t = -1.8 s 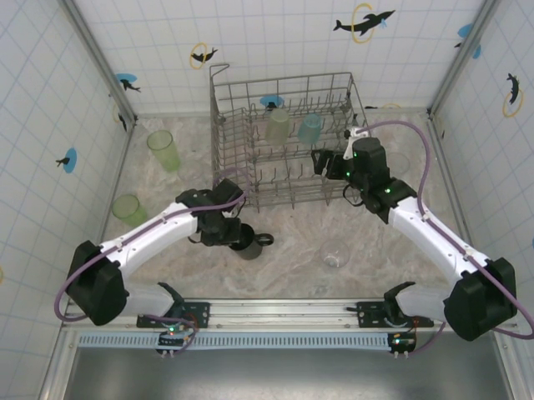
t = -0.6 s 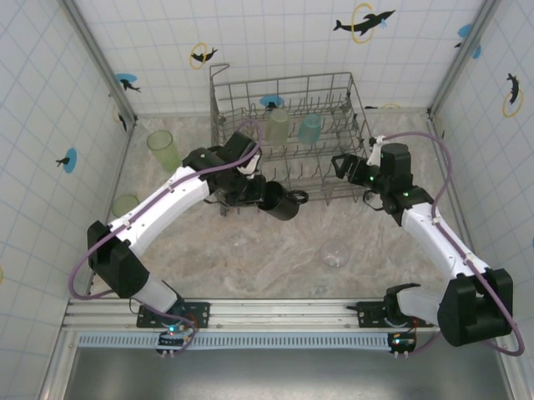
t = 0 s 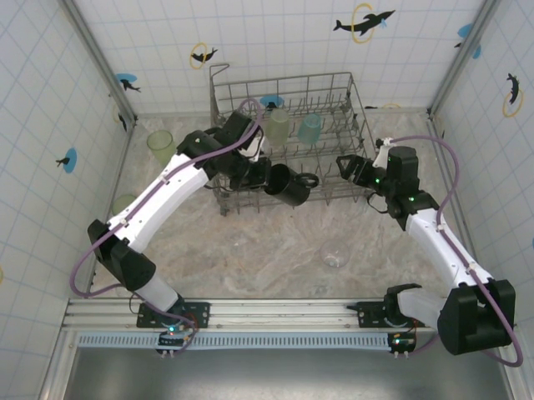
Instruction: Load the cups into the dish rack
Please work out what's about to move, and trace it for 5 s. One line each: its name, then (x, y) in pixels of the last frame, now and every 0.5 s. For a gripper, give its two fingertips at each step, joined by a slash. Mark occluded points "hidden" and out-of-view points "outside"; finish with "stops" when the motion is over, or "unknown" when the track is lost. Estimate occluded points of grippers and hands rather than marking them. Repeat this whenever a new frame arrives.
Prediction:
black mug: (289, 185) (295, 154) (282, 127) (291, 112) (302, 112) (309, 106) (312, 108) (315, 110) stops
robot's left gripper: (270, 186)/(271, 186) (277, 157)/(278, 157) (266, 131)/(267, 131) (278, 120)/(279, 119) (291, 122)/(292, 121) (300, 118)/(300, 117) (305, 121)/(305, 120) (307, 122)/(307, 121) stops
robot's right gripper: (338, 159)/(361, 166) (338, 160)/(361, 167) (337, 160)/(360, 168) (331, 147)/(349, 154) (340, 123)/(349, 134) (344, 112)/(342, 129) (338, 101)/(333, 121) (329, 99)/(324, 119) (325, 101)/(319, 120) (321, 98)/(316, 117) (329, 107)/(326, 125)

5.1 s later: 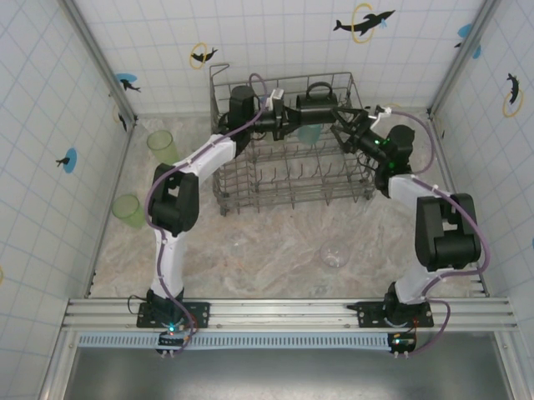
black mug: (317, 107) (306, 108) (307, 112) (308, 114) (315, 122) (316, 124) (316, 125) (316, 126) (318, 128) (321, 130) (319, 124)
robot's left gripper: (309, 120)/(310, 119) (299, 120)/(299, 119) (299, 124)/(300, 123) (300, 126)/(301, 125) (309, 130)/(309, 129) (309, 133)/(309, 132) (309, 131)/(309, 128) (308, 127)/(308, 126) (307, 132)/(307, 131) (311, 136)/(311, 134) (307, 124)/(307, 123)
robot's right gripper: (334, 108)/(332, 126) (342, 109)/(340, 127) (325, 102)/(322, 122) (321, 99)/(317, 121) (316, 97)/(311, 118) (318, 103)/(313, 122) (317, 104)/(312, 122) (320, 102)/(315, 121) (318, 106)/(313, 125) (327, 110)/(322, 129) (340, 110)/(333, 132)

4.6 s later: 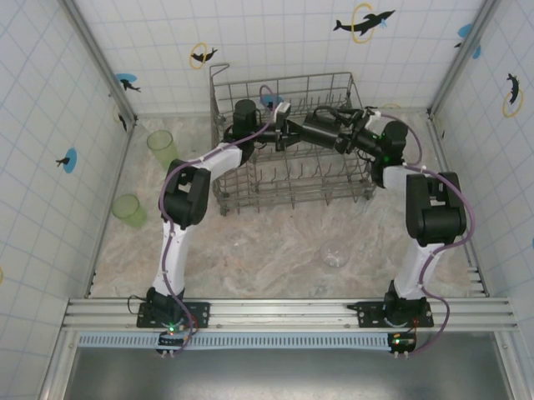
black mug: (322, 130) (318, 122) (314, 114) (312, 112) (309, 112) (307, 111) (306, 110) (306, 110) (335, 96) (334, 94) (339, 112)
robot's left gripper: (311, 135)/(311, 134) (306, 120)/(306, 119) (304, 123)/(304, 122) (301, 124)/(301, 123) (298, 124)/(298, 123) (297, 123)/(297, 122) (296, 122)/(296, 122) (297, 123)/(297, 122) (288, 108)/(289, 96) (253, 93)/(265, 77) (207, 123)/(231, 113)
robot's right gripper: (331, 110)/(325, 129) (344, 112)/(337, 133) (343, 114)/(342, 124) (332, 120)/(334, 118) (329, 121)/(330, 117) (322, 114)/(324, 108) (311, 114)/(311, 109) (310, 108)/(308, 106) (336, 92)/(340, 95) (329, 89)/(351, 94) (332, 114)/(356, 116)

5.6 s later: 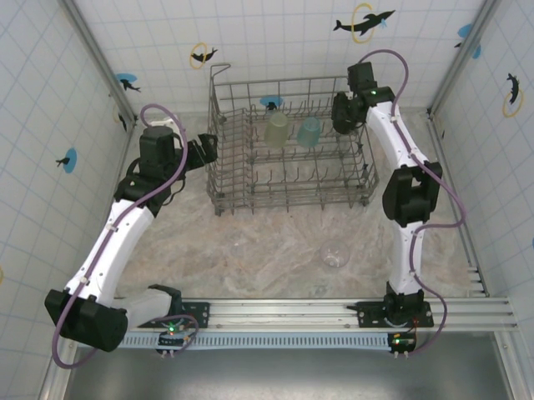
black mug: (345, 117) (339, 123) stops
translucent green cup: hidden hidden hidden hidden hidden (130, 211) (130, 211) (130, 211) (130, 211) (129, 208) (138, 194)
robot's left gripper: (187, 148)/(215, 138) (183, 151)/(212, 141) (180, 156)/(209, 145) (177, 161)/(206, 149) (167, 169)/(196, 156) (164, 179)/(187, 163) (146, 189)/(168, 170) (137, 202)/(159, 182) (131, 211)/(149, 196) (143, 205)/(143, 205) (158, 191)/(159, 190)
robot's right gripper: (337, 111)/(360, 113) (329, 119)/(352, 120) (326, 123)/(350, 125) (329, 94)/(357, 98) (331, 106)/(362, 109) (337, 136)/(367, 141) (337, 133)/(366, 137) (343, 144)/(370, 149) (343, 140)/(371, 145) (341, 141)/(369, 146) (332, 146)/(358, 150)

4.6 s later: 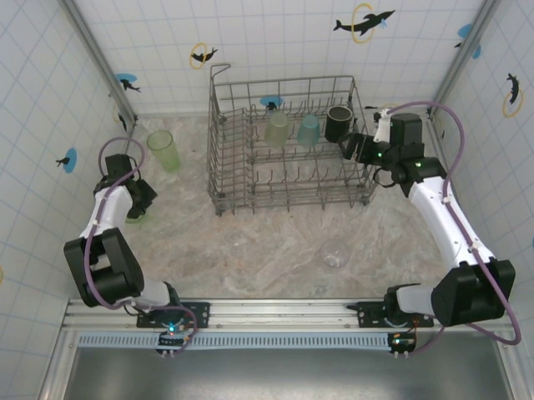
translucent green cup: (129, 208) (140, 191) (152, 174) (168, 156) (187, 136) (209, 118) (242, 120) (266, 124) (273, 126) (276, 129) (274, 132)
robot's left gripper: (145, 203)/(145, 202) (160, 187)/(160, 187) (162, 165)/(162, 165) (163, 138)/(163, 138) (171, 124)/(172, 124) (207, 110)/(207, 110) (245, 114)/(245, 114) (268, 119)/(268, 118) (275, 122)/(275, 122) (275, 133)/(279, 125) (211, 107)/(221, 98)
robot's right gripper: (340, 141)/(367, 146) (330, 146)/(356, 151) (319, 143)/(344, 148) (302, 149)/(326, 154) (296, 139)/(319, 146) (291, 128)/(309, 137) (285, 123)/(297, 133) (282, 118)/(288, 132) (277, 115)/(279, 129) (274, 120)/(278, 132) (276, 120)/(290, 128)

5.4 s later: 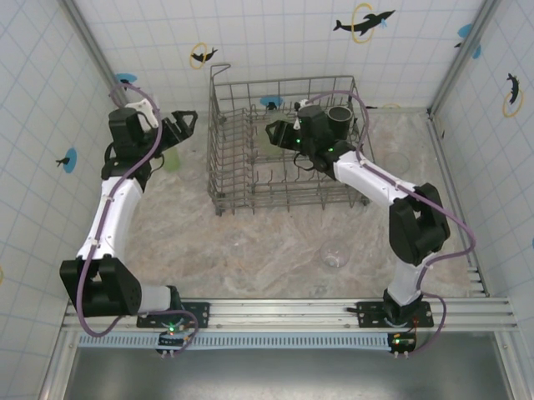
translucent green cup: (272, 141) (270, 142) (265, 147) (263, 152) (262, 157) stops
robot's left gripper: (175, 126)/(195, 114) (153, 152)/(177, 141) (148, 156)/(173, 144) (149, 157)/(174, 145) (149, 160)/(173, 147) (147, 162)/(171, 148) (140, 165)/(163, 149) (142, 167)/(160, 145) (141, 168)/(153, 143) (149, 167)/(158, 143) (154, 168)/(161, 144)
robot's right gripper: (269, 127)/(287, 132) (267, 130)/(287, 133) (258, 135)/(278, 136) (255, 139)/(276, 137) (254, 146)/(274, 143) (248, 149)/(275, 144) (245, 137)/(274, 131) (262, 151)/(293, 145) (292, 142)/(322, 138) (303, 141)/(332, 139) (305, 140)/(333, 138)

